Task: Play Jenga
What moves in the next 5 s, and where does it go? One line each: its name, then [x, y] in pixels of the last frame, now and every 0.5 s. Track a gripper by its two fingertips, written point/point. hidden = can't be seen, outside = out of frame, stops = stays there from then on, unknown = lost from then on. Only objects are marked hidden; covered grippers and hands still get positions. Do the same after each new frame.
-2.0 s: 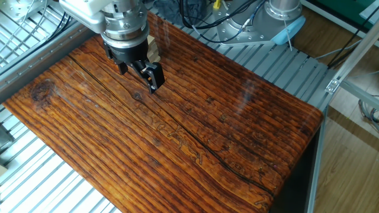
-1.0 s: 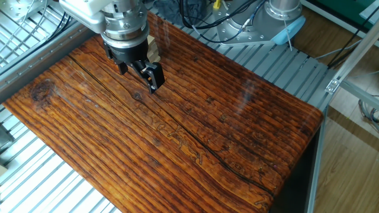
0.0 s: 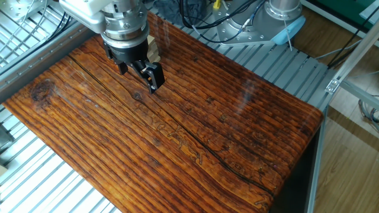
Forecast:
gripper: [151, 87]/[125, 70] [141, 81]/[141, 81] [147, 80]/[146, 80] [146, 75]/[145, 75] [135, 71]/[134, 71] [128, 67]/[128, 67] [129, 65]/[128, 64] [128, 56]/[126, 55] [137, 45]/[134, 44] [140, 41]/[135, 38] [141, 42]/[137, 39]

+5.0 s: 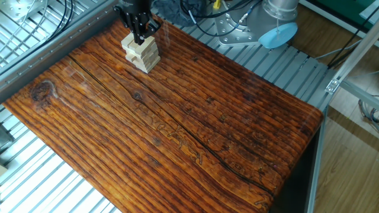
gripper: [142, 42]/[137, 40] [139, 43]/[135, 40] [131, 44]/[127, 41] [126, 47]/[121, 43] [125, 50]/[118, 45] [127, 50]/[119, 46] [125, 54]/[118, 50] [124, 59]/[118, 54] [125, 62]/[116, 56] [127, 65]/[118, 59] [130, 64]/[121, 58]

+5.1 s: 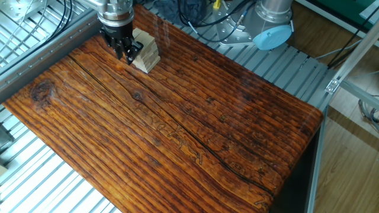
gripper: [130, 63]/[121, 58] [131, 62]/[122, 57] [131, 62]/[122, 58] [132, 62]/[122, 58] [132, 63]/[123, 58] [132, 64]/[124, 59] [133, 63]/[125, 58] [132, 61]/[128, 59] [129, 60]/[129, 59] [128, 61]/[127, 61] [127, 63]/[127, 63]

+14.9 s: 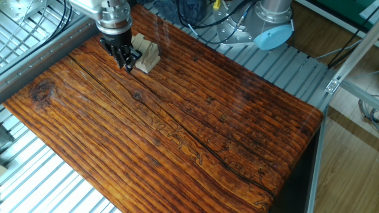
gripper: [126, 69]/[126, 69] [126, 68]/[126, 68] [127, 68]/[127, 68] [128, 67]/[128, 66] [129, 66]/[129, 66] [130, 65]/[130, 65] [130, 64]/[130, 64] [131, 63]/[130, 63] [131, 62]/[130, 62] [132, 62]/[129, 61] [134, 64]/[127, 60]

